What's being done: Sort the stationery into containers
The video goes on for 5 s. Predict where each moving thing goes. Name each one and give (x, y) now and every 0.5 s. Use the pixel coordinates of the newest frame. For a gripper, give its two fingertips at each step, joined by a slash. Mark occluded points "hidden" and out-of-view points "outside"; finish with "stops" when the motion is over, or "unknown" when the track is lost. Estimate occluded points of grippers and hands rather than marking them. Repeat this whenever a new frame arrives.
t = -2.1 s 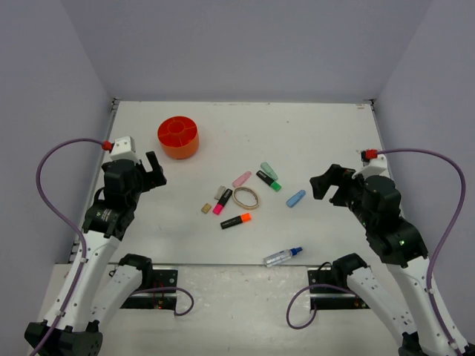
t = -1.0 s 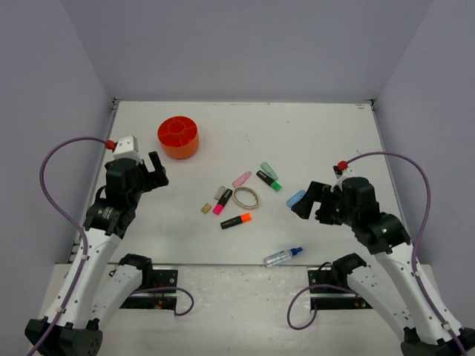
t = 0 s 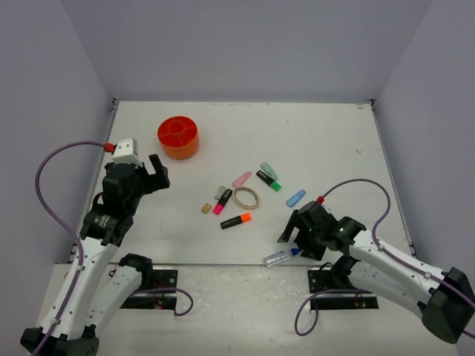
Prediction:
clear spray bottle with blue cap: (282, 257) (277, 252) (271, 247) (255, 226) (245, 213) (241, 213) (242, 205) (240, 193) (223, 155) (185, 109) (182, 106)
robot's left gripper: (137, 174)/(166, 169) (137, 174)/(165, 169) (137, 174)/(165, 169) (141, 174)/(169, 170) (217, 173)/(224, 181) (239, 191)/(242, 197) (242, 193)/(244, 195) (240, 180)/(242, 181) (216, 139)/(220, 140) (179, 97)/(184, 95) (176, 92)/(181, 91)
robot's right gripper: (279, 241)/(301, 253) (277, 242)/(292, 250) (262, 248)/(273, 251) (258, 239)/(265, 239) (241, 224)/(245, 218) (240, 222)/(243, 215) (243, 216)/(247, 210) (239, 221)/(255, 200) (255, 212)/(276, 197) (260, 212)/(283, 200) (262, 214)/(284, 202)

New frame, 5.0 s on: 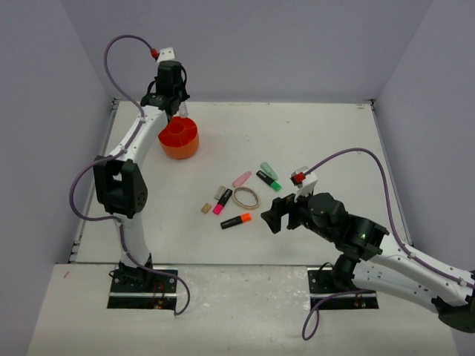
clear spray bottle with blue cap: (182, 106) (178, 112) (177, 113) (173, 112) (166, 117) (160, 123) (160, 135) stops
robot's left gripper: (175, 92)/(180, 91) (172, 103)/(177, 102) (173, 107)/(177, 106) (168, 104)/(172, 103) (153, 102)/(157, 100) (152, 112)/(156, 110) (146, 123)/(162, 115) (135, 117)/(158, 104) (121, 128)/(148, 117) (141, 180)/(166, 173) (145, 176)/(170, 171)
robot's right gripper: (262, 214)/(284, 202) (261, 215)/(284, 203) (261, 216)/(283, 204) (259, 218)/(281, 205) (258, 222)/(280, 209) (258, 224)/(279, 211) (257, 225)/(278, 212) (255, 223)/(278, 213) (254, 207)/(270, 204) (255, 200)/(265, 198) (254, 201)/(262, 199)

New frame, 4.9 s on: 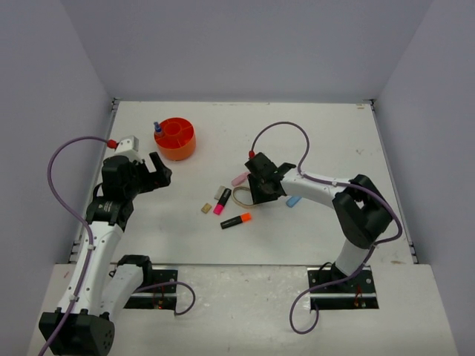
beige tape roll: (245, 197) (246, 198) (247, 189) (230, 177) (230, 174) (217, 154) (191, 116) (183, 113) (180, 116) (179, 120) (180, 123)
robot's left gripper: (145, 176)/(170, 171) (147, 176)/(172, 171) (162, 170)/(184, 168) (214, 160)/(226, 162) (226, 159)/(229, 159) (217, 144)/(220, 144) (175, 98)/(179, 97) (168, 97)/(172, 95) (165, 103)/(169, 101) (166, 109)/(169, 107) (161, 114)/(175, 106)
robot's right gripper: (256, 202)/(264, 201) (255, 201)/(258, 201) (260, 189)/(261, 189) (243, 179)/(243, 179) (244, 177)/(244, 176) (237, 171)/(258, 167) (261, 172)/(287, 170) (267, 182)/(293, 179) stops

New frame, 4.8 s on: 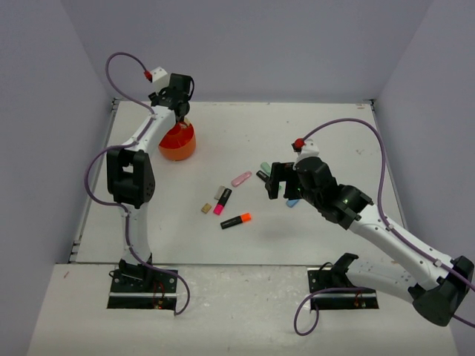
translucent green correction tape: (269, 171) (269, 171) (269, 171) (269, 171) (270, 170) (272, 170) (256, 161) (242, 153) (233, 152) (214, 148) (176, 139)
robot's left gripper: (163, 113)/(173, 107) (159, 108)/(180, 95) (154, 125)/(179, 114) (160, 170)/(187, 168) (157, 171)/(184, 170) (162, 168)/(189, 167) (208, 153)/(225, 149) (228, 146)/(237, 145) (240, 150)/(241, 150) (196, 120)/(198, 119) (163, 124)/(165, 122)
robot's right gripper: (267, 184)/(293, 182) (264, 186)/(290, 183) (266, 191)/(287, 189) (267, 166)/(280, 164) (269, 176)/(280, 173) (273, 174)/(277, 173) (246, 158)/(251, 156) (241, 165)/(245, 162) (235, 167)/(240, 164) (237, 170)/(262, 159) (249, 181)/(275, 172)

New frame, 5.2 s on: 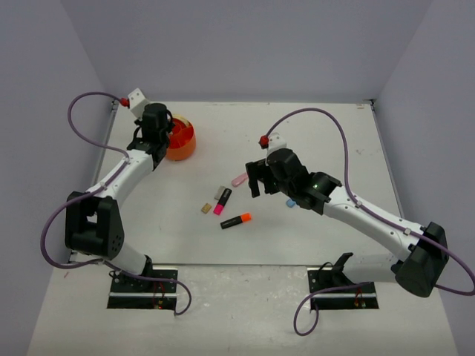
translucent green correction tape: (167, 139) (175, 136) (187, 138) (210, 155) (218, 162) (220, 165) (222, 168) (222, 166) (220, 163) (220, 162) (218, 155)
robot's left gripper: (160, 121)/(162, 119) (159, 120)/(162, 118) (191, 112)/(193, 112) (218, 139)/(219, 140) (223, 146)/(223, 147) (223, 146)/(223, 147) (223, 143)/(223, 145) (223, 142)/(223, 143) (221, 143)/(221, 144) (219, 141)/(219, 143) (223, 145)/(223, 146)
robot's right gripper: (250, 183)/(276, 174) (251, 183)/(276, 174) (241, 190)/(261, 180) (230, 179)/(234, 169) (224, 175)/(224, 165) (219, 183)/(218, 179) (225, 192)/(223, 184) (225, 194)/(223, 185) (221, 181)/(221, 179) (221, 178)/(220, 176) (218, 170)/(218, 168)

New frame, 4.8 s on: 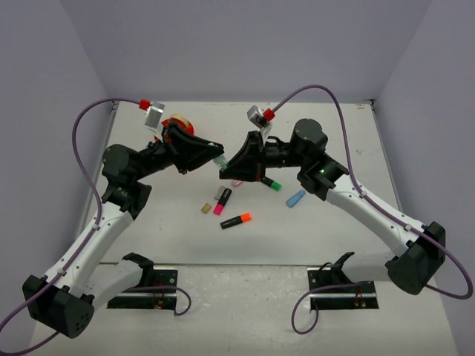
translucent green correction tape: (220, 160) (215, 148) (221, 151) hidden hidden hidden hidden hidden hidden hidden hidden
robot's left gripper: (222, 145)/(222, 147) (222, 138)/(222, 140) (222, 133)/(223, 134) (192, 116)/(195, 115) (157, 117)/(159, 115) (153, 125)/(155, 123) (153, 137)/(161, 129) (142, 129)/(160, 111) (147, 139)/(171, 129) (145, 171)/(172, 166) (145, 176)/(172, 171)
robot's right gripper: (220, 173)/(220, 172) (216, 162)/(216, 161) (218, 159)/(218, 157) (232, 170)/(246, 157) (247, 181)/(265, 169) (249, 186)/(267, 174) (248, 189)/(264, 176) (247, 183)/(268, 175) (245, 172)/(266, 167) (241, 165)/(263, 174) (230, 167)/(250, 176)

